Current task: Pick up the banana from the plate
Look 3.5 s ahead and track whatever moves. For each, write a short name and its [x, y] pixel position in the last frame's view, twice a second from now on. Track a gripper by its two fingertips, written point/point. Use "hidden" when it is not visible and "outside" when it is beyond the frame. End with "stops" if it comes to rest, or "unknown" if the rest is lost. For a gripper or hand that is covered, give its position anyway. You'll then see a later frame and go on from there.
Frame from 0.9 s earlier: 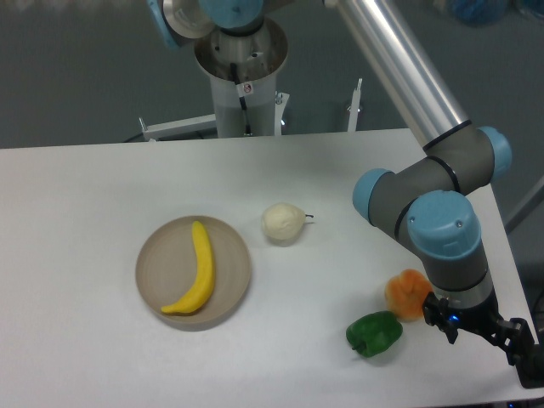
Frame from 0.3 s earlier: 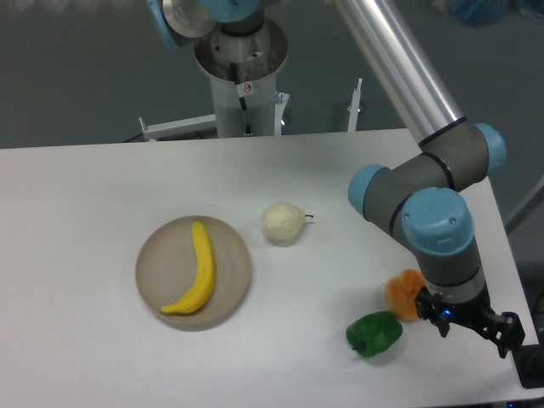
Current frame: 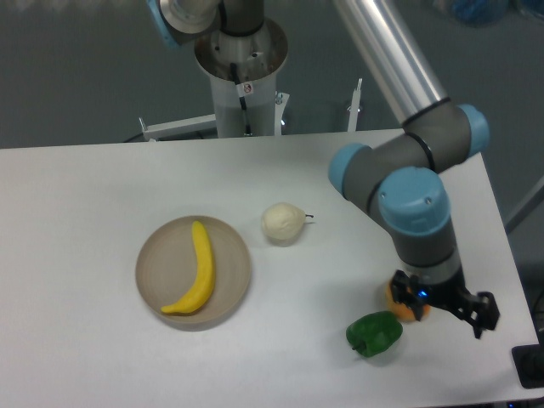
yellow banana: [198, 272] [198, 272] [198, 272] [198, 272] [197, 272] [194, 272] [213, 273] [238, 275]
gripper: [490, 343]/[434, 325] [378, 269]/[328, 259] [288, 263]/[240, 257] [239, 268]/[194, 262] [226, 271]/[183, 265] [210, 273]/[198, 271] [215, 276]/[203, 274] [291, 280]/[278, 277]

